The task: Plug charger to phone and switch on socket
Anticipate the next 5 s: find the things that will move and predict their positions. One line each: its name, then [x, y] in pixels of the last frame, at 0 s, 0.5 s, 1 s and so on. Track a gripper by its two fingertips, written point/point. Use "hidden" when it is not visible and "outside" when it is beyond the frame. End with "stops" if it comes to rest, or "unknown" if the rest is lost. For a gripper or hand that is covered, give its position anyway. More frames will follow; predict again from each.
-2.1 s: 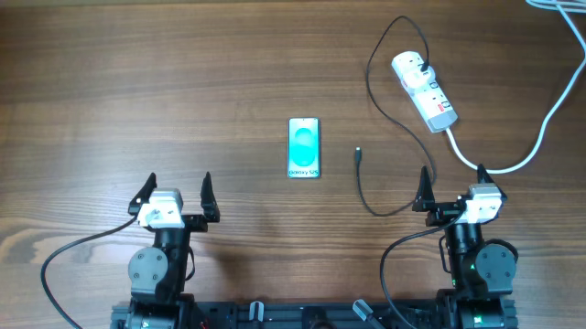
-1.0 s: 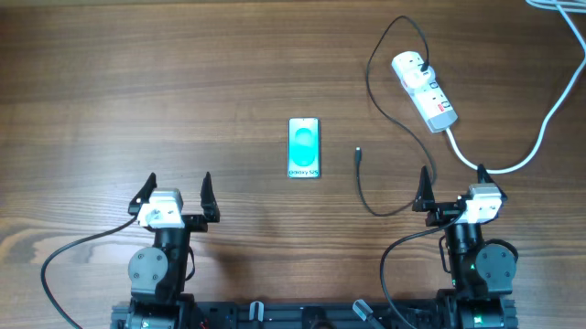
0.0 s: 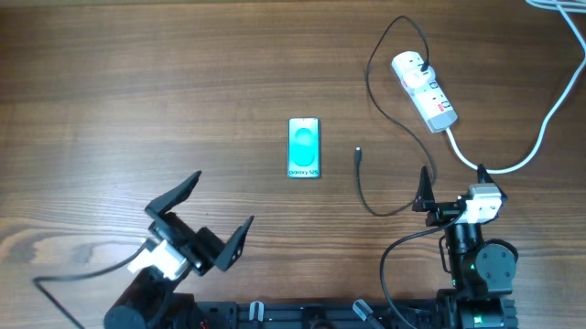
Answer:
robot's left gripper: [199, 171]/[248, 212] [193, 118]/[243, 140] [261, 119]/[310, 116] [271, 126]/[318, 122] [274, 127]/[321, 122] [281, 131]/[326, 129] [283, 137]/[326, 135] [281, 139]/[322, 137] [282, 142]/[323, 140] stops

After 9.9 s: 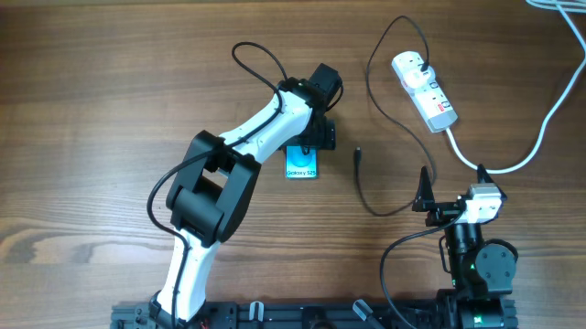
robot's left gripper: [283, 145]/[322, 146] [286, 146]/[319, 147] [286, 146]/[319, 147] [284, 147]/[320, 147] [285, 147]/[316, 147] [285, 147]/[315, 147] [286, 147]/[315, 147] [286, 148]/[315, 148] [286, 152]/[314, 152] [286, 154]/[315, 154] [281, 154]/[308, 149]

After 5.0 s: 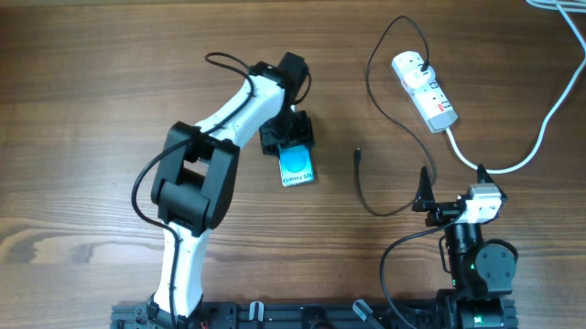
smartphone with turquoise screen: [293, 155] [289, 153] [290, 154] [294, 153] [295, 153] [294, 154] [293, 155] [283, 146] [290, 145] [290, 128] [287, 103]
robot's left gripper: [281, 154]/[308, 149] [280, 153]/[305, 142] [279, 154]/[304, 145] [278, 150]/[315, 146] [271, 162]/[309, 159] [280, 156]/[310, 154] [279, 158]/[306, 156] [271, 149]/[297, 142] [281, 149]/[306, 139] [286, 140]/[306, 121] [283, 113]/[290, 85]

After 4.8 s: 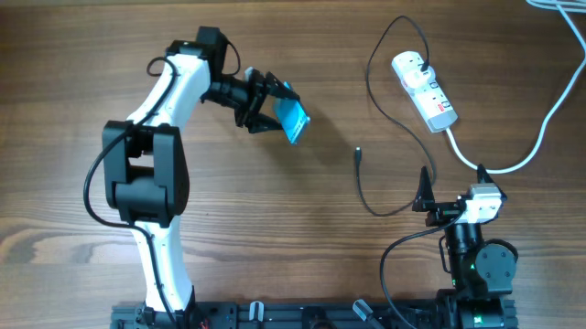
smartphone with turquoise screen: [289, 112] [284, 90] [288, 89] [292, 90] [285, 88] [277, 84] stops
robot's left gripper: [285, 125]/[298, 100] [283, 102]/[285, 72] [285, 100]/[285, 70] [291, 104]/[292, 73] [291, 103]/[292, 73] [277, 98]/[277, 67] stops
robot's right gripper: [425, 168]/[477, 166] [425, 168]/[477, 166] [425, 168]/[477, 166] [425, 168]/[477, 166] [425, 168]/[477, 166] [425, 168]/[477, 166] [425, 168]/[477, 166] [425, 168]/[477, 166] [414, 170]/[455, 157] [443, 161]/[470, 136] [341, 104]/[390, 93]

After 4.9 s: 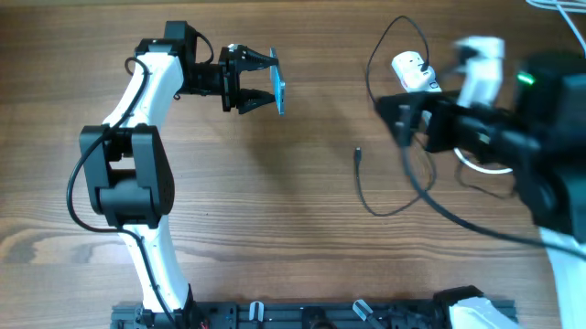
smartphone with turquoise screen: [277, 82] [277, 84] [279, 86] [280, 87] [281, 87] [281, 87] [281, 87] [281, 87] [281, 87] [292, 83] hidden
robot's right gripper: [371, 104]/[416, 99] [277, 93]/[326, 83] [264, 96]/[301, 93] [269, 90]/[300, 88] [268, 93]/[299, 91] [263, 96]/[293, 92] [267, 91]/[295, 87] [274, 92]/[291, 91] [283, 91]/[285, 91] [301, 86]/[302, 86] [298, 85]/[298, 87]

